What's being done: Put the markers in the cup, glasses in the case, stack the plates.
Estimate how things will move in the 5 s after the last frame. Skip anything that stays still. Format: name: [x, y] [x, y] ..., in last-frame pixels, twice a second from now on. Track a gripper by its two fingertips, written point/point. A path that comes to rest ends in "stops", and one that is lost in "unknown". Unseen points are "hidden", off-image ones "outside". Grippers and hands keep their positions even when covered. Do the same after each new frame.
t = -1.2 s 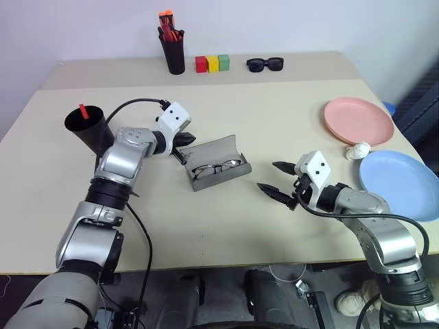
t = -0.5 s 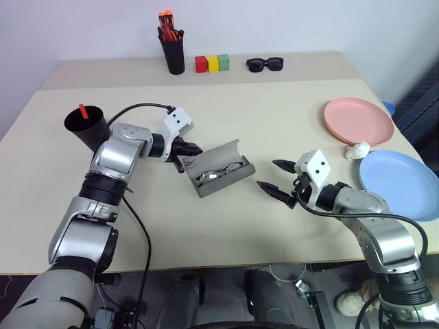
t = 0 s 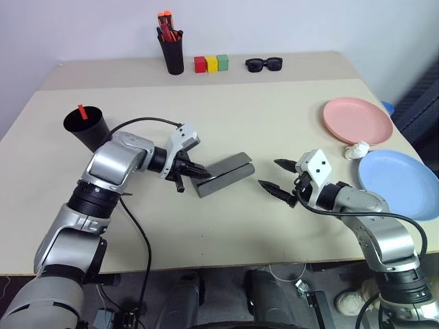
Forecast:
blue plate: [402, 186] [402, 186] [402, 186] [402, 186] [402, 186] [427, 174] [409, 139] [377, 125] [359, 118] stops
left gripper: [209, 173]/[211, 176] [219, 173]/[221, 176] [230, 144]/[232, 153] [248, 144]/[255, 177] [271, 145]/[278, 178] [266, 143]/[274, 175] [259, 142]/[270, 174] [251, 142]/[264, 172] [249, 145]/[262, 174] [261, 153]/[271, 186] [267, 155]/[276, 188]
right gripper: [274, 160]/[258, 180] [284, 163]/[267, 181] [305, 159]/[286, 176] [358, 164]/[334, 176] [376, 184]/[361, 191] [390, 171]/[384, 175] [375, 143]/[370, 147] [346, 129]/[341, 133] [338, 116]/[323, 128] [368, 122]/[347, 133] [383, 142]/[359, 153]

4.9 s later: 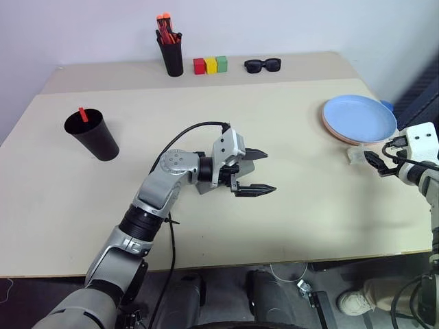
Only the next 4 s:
crumpled white paper ball: [359, 156] [359, 156] [359, 145] hidden hidden hidden [357, 129] stops
left gripper: [268, 156]/[276, 188] [264, 154]/[273, 186] [263, 154]/[272, 185] [245, 148]/[259, 176] [216, 140]/[236, 161] [187, 131]/[213, 146] [146, 148]/[173, 164] [139, 165]/[165, 185] [139, 170]/[166, 190]
right gripper: [388, 141]/[364, 151] [364, 146]/[342, 158] [366, 138]/[356, 143] [361, 122]/[350, 129] [348, 119]/[328, 131] [335, 116]/[306, 133] [344, 158]/[317, 179] [358, 181]/[330, 201] [368, 188]/[338, 206]

